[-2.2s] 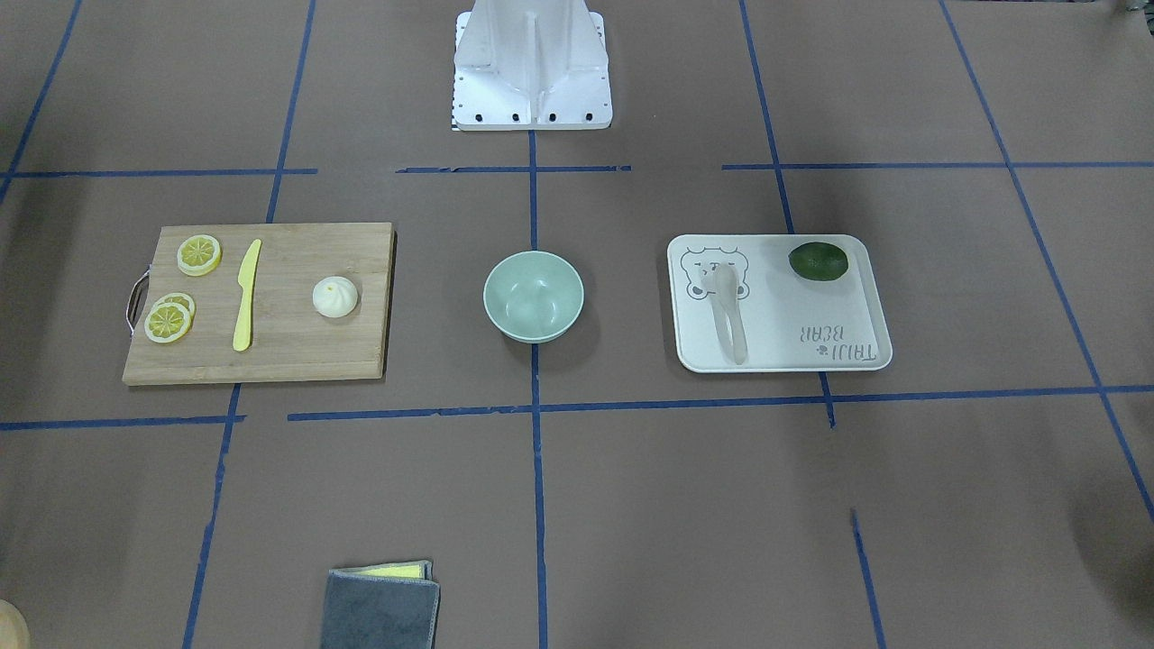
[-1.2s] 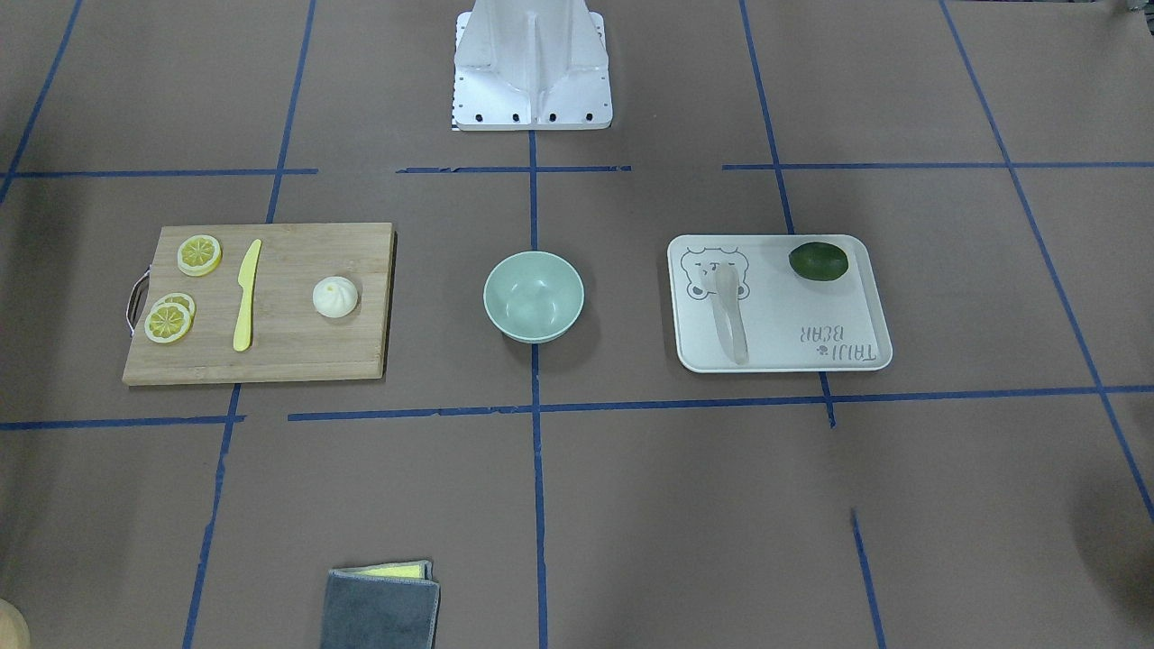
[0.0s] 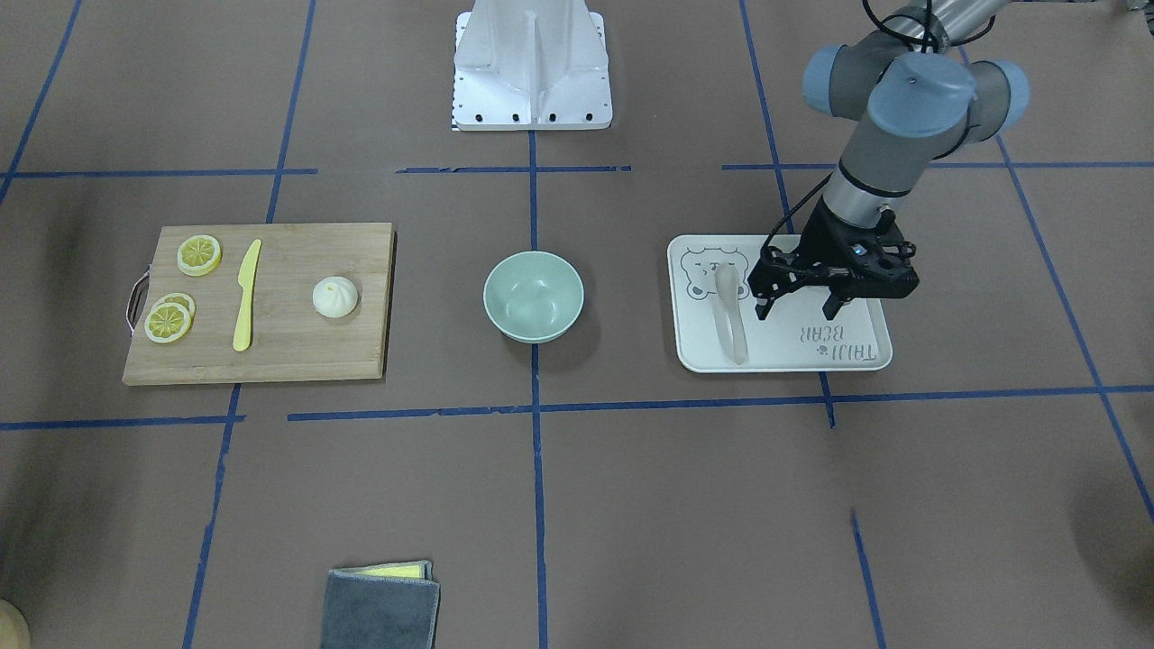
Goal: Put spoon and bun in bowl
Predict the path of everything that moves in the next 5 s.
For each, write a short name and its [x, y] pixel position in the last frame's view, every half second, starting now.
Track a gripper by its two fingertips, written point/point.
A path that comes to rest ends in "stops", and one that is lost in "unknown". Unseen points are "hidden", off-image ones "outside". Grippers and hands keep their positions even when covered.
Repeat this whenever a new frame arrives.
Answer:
white spoon: [728, 310] [728, 310] [729, 310] [733, 310] [725, 312] [713, 315] [698, 318] [668, 319] [637, 321] [608, 323] [583, 324]
robot's left gripper: [824, 318]/[762, 318] [771, 325]/[713, 327] [759, 323]/[708, 325] [742, 326]/[727, 327] [744, 321]/[733, 322] [750, 317]/[738, 318] [692, 332]/[680, 335] [646, 338]/[635, 341] [623, 334]/[612, 337] [612, 330]/[601, 333] [580, 330]/[569, 333]
robot's right gripper: outside outside [11, 294]/outside [24, 291]/outside [55, 295]/outside [172, 306]/[100, 308] [287, 293]/[219, 293] [352, 285]/[288, 285] [358, 292]/[298, 292] [341, 298]/[317, 298] [330, 292]/[321, 292]

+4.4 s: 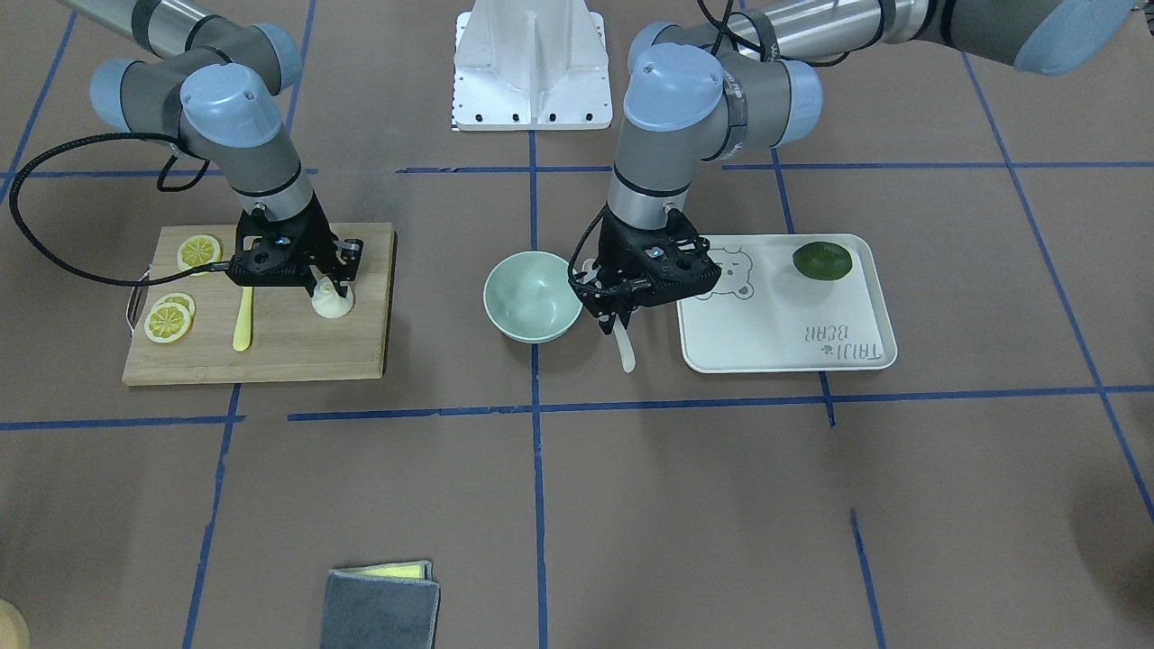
white spoon: [615, 323] [589, 323] [564, 324] [550, 322] stops
white round bun: [334, 296] [327, 293] [321, 291] [346, 291] [386, 292] [471, 292] [504, 294] [513, 297] stops
robot's left gripper: [617, 331]/[606, 334] [589, 332]/[578, 335] [558, 328]/[547, 332] [575, 317]/[532, 328] [665, 305]/[598, 316] [819, 313]/[741, 314] [975, 327]/[883, 323] [1067, 330]/[968, 323] outside/[1085, 310] outside outside
robot's right gripper: [348, 297]/[310, 297] [332, 296]/[323, 295] [327, 287]/[318, 287] [327, 286]/[320, 286] [373, 287]/[366, 287] [471, 290]/[464, 290] [540, 287]/[530, 288] [565, 279]/[517, 282] [548, 253]/[477, 255] [384, 252]/[300, 257] [80, 275]/outside

